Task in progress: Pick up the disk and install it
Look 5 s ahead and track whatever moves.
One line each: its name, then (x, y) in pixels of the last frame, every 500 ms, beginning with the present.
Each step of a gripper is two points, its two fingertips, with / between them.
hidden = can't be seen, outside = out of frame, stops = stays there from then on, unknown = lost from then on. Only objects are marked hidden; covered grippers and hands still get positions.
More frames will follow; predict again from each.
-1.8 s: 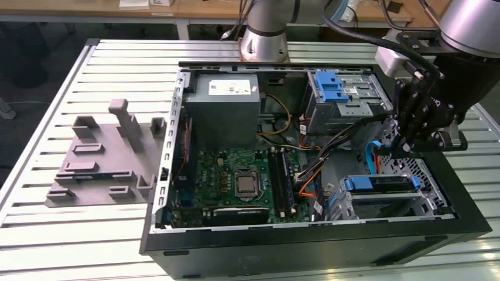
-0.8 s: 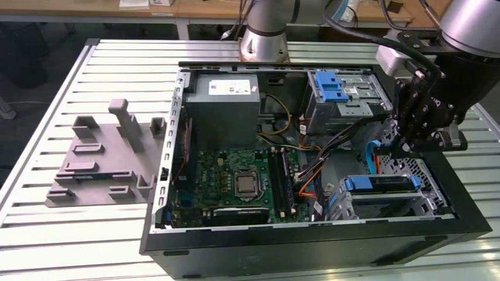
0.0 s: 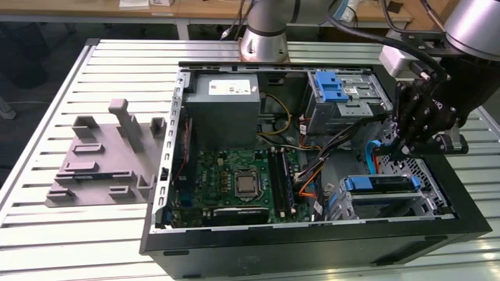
gripper: (395, 152)/(397, 155) (396, 156)/(398, 160) (396, 160)/(398, 163) (396, 161)/(397, 165) (397, 166)/(399, 170) (397, 168)/(399, 172) (397, 169)/(399, 173) stops

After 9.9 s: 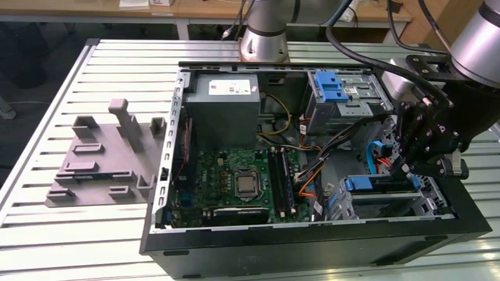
gripper: (397, 171)/(397, 171) (395, 171)/(395, 171) (397, 168)/(397, 169) (398, 166)/(398, 167) (393, 166)/(393, 167) (395, 162)/(395, 163) (398, 157)/(398, 157) (397, 154)/(398, 154) (394, 152)/(394, 152) (391, 146)/(391, 146) (388, 141)/(389, 142)

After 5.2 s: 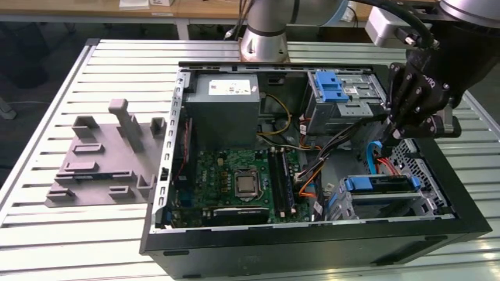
gripper: (388, 141)/(388, 141) (387, 140)/(388, 142) (386, 141)/(388, 144) (384, 141)/(388, 148) (383, 144)/(387, 152) (383, 149)/(385, 152) stops

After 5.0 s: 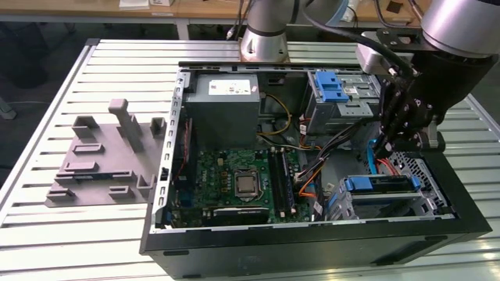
gripper: (380, 149)/(382, 152) (381, 155)/(382, 158) (381, 158)/(382, 161) (383, 161)/(384, 165) (383, 165)/(385, 169) (384, 169)/(386, 172) stops

